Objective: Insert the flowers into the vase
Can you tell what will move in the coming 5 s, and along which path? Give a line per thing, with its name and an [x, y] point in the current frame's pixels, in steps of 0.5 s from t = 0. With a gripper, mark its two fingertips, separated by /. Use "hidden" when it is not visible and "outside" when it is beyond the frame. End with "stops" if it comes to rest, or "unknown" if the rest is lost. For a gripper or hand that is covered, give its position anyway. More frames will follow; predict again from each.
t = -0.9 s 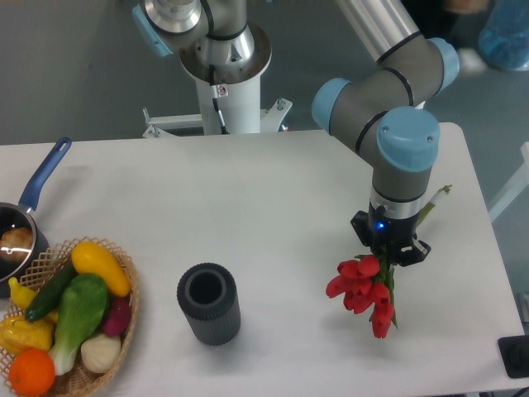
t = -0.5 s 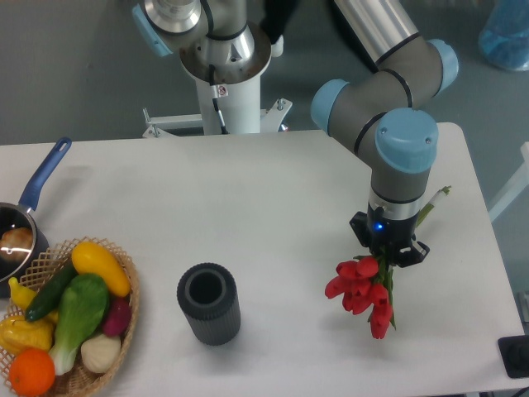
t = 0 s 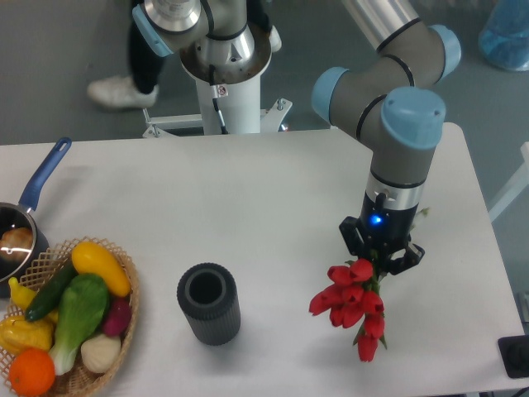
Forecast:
red tulip bouquet: [359, 293] [319, 308] [279, 263] [239, 218] [206, 208] [188, 224] [186, 235] [188, 259] [193, 278] [195, 284] [194, 287]
gripper: [372, 274]/[372, 274] [324, 294]/[320, 292] [302, 268]/[301, 268] [247, 217]/[243, 213] [201, 230]/[197, 224] [195, 244]/[191, 238] [192, 248]/[187, 240] [207, 277]/[186, 245] [217, 290]/[192, 257] [234, 294]/[202, 252] [251, 299]/[215, 257]

